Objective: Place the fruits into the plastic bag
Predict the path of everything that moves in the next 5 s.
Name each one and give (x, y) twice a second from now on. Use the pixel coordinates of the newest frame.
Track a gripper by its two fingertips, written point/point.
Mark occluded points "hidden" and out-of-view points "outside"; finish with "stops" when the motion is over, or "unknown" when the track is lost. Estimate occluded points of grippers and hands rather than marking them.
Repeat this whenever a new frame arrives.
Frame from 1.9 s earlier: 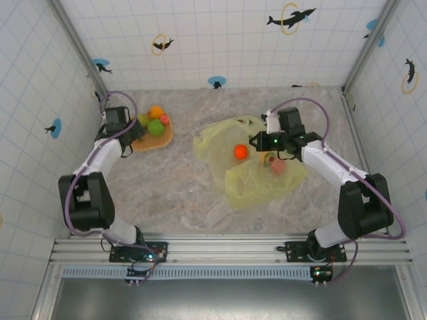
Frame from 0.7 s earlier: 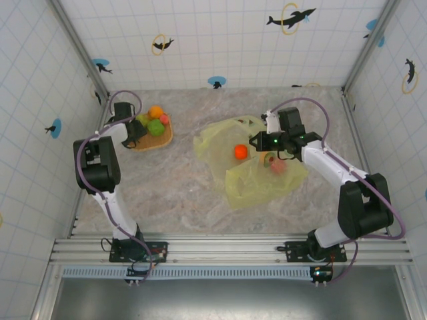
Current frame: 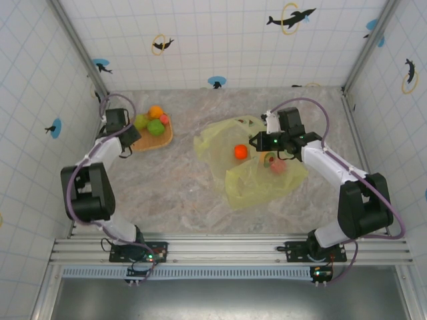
red apple: hidden (157, 128) (205, 153) (232, 163) (238, 163) (241, 161) (244, 159) (245, 159) stops
robot's left gripper: (124, 139)/(134, 132) (145, 133)/(157, 128) (202, 154)/(213, 157) (230, 169)/(241, 174) (228, 164)/(239, 168) (225, 162)/(237, 166) (240, 163)/(249, 169) (240, 157)/(251, 164) (236, 154)/(249, 161) (226, 162)/(240, 169) (199, 135)/(214, 140)

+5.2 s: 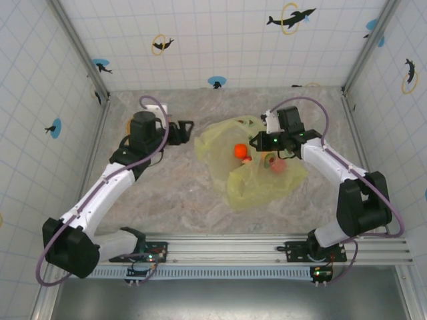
green apple: hidden (155, 127) (155, 127) (155, 127) (157, 126) hidden (179, 123) (223, 159) (230, 147) (238, 137) (241, 136)
small pink peach: hidden (163, 119) (163, 119) (164, 119) (164, 119) hidden hidden (150, 131) stops
robot's left gripper: (176, 124)/(193, 124) (144, 134)/(161, 125) (144, 129)/(163, 121) (147, 130)/(163, 123) (149, 129)/(162, 124) (143, 134)/(155, 127) (172, 124)/(185, 121) (218, 154)/(229, 160) (221, 145)/(234, 150) (234, 136)/(246, 140) (236, 136)/(252, 140)

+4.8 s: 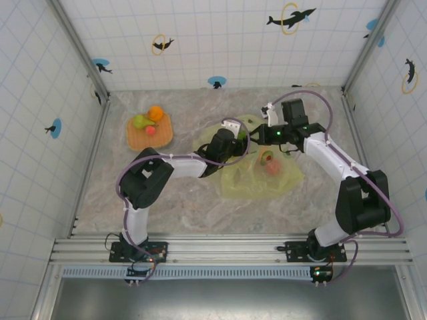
green apple: (241, 136) hidden (250, 140) stops
robot's left gripper: (237, 136)/(251, 140) (235, 135)/(252, 140) (223, 143)/(240, 149) (213, 145)/(230, 152) (184, 131)/(205, 135) (139, 134)/(156, 126) (141, 135)/(156, 127) (143, 134)/(156, 128) (146, 132)/(156, 127) (146, 131)/(154, 127) (144, 136)/(152, 132)

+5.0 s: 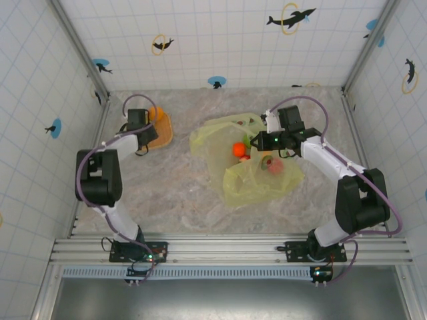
small pink peach: hidden (181, 126) hidden hidden hidden (238, 139) stops
robot's left gripper: (144, 136)/(152, 132) (176, 125)/(185, 123) (221, 152)/(230, 154) (228, 141)/(237, 143) (232, 135)/(244, 137) (227, 138)/(241, 141) (225, 148)/(238, 153) (206, 136)/(220, 140) (157, 124)/(172, 120) (157, 137)/(171, 131) (187, 176)/(201, 174)
robot's right gripper: (251, 143)/(251, 143) (250, 143)/(250, 143) (250, 142)/(250, 142) (250, 143)/(250, 143) (250, 143)/(250, 143) (250, 142)/(250, 142) (250, 142)/(250, 142) (249, 142)/(249, 142) (245, 139)/(245, 139) (242, 141)/(242, 141) (241, 143)/(241, 143)

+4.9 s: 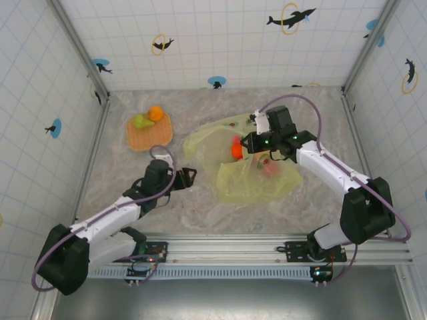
small pink peach: (236, 141) (236, 141) (228, 142) (222, 145) stops
yellow-orange pear: (155, 113) (155, 113) (155, 113) (155, 113) (155, 113) (155, 113) (155, 113) (155, 113) (155, 113) (155, 114) (155, 123)
red-orange tangerine: (238, 151) (238, 151) hidden hidden (222, 157) hidden hidden hidden hidden hidden hidden
robot's left gripper: (181, 173)/(195, 171) (206, 176)/(214, 174) (223, 162)/(223, 162) (220, 150)/(221, 150) (188, 149)/(203, 150) (142, 131)/(159, 125) (128, 130)/(144, 120) (126, 128)/(142, 119) (129, 127)/(145, 118) (133, 126)/(145, 119) (132, 136)/(142, 129)
robot's right gripper: (241, 143)/(241, 143) (241, 141)/(241, 141) (247, 139)/(247, 139) (257, 130)/(257, 130) (255, 129)/(255, 129) (258, 127)/(258, 127) (265, 133)/(265, 133) (264, 133)/(264, 133) stops

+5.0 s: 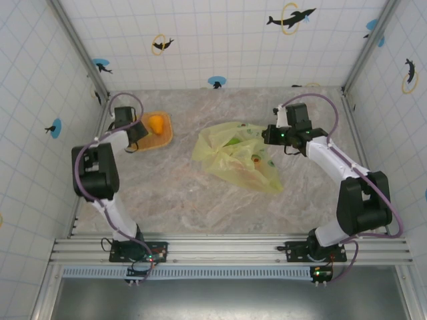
green pear: hidden (139, 125) (189, 135) (229, 144) hidden hidden hidden hidden hidden hidden hidden
yellow-orange pear: (155, 123) (151, 132) (149, 132) (147, 132) (147, 133) (147, 133) (147, 133) hidden hidden hidden (147, 133)
robot's left gripper: (132, 135)/(142, 129) (130, 130)/(140, 123) (210, 131)/(220, 132) (218, 141)/(231, 142) (224, 149)/(236, 151) (233, 154)/(245, 157) (230, 152)/(248, 156) (227, 140)/(243, 145) (214, 128)/(227, 131) (161, 116)/(176, 111) (138, 130)/(154, 118)
robot's right gripper: (262, 134)/(262, 134) (259, 133)/(259, 133) (251, 134)/(251, 134) (250, 135)/(250, 135) (248, 135)/(248, 135) (256, 133)/(256, 133) (259, 132)/(259, 132) (260, 134)/(260, 134) (261, 134)/(261, 134) (260, 134)/(260, 134) (256, 134)/(256, 134)

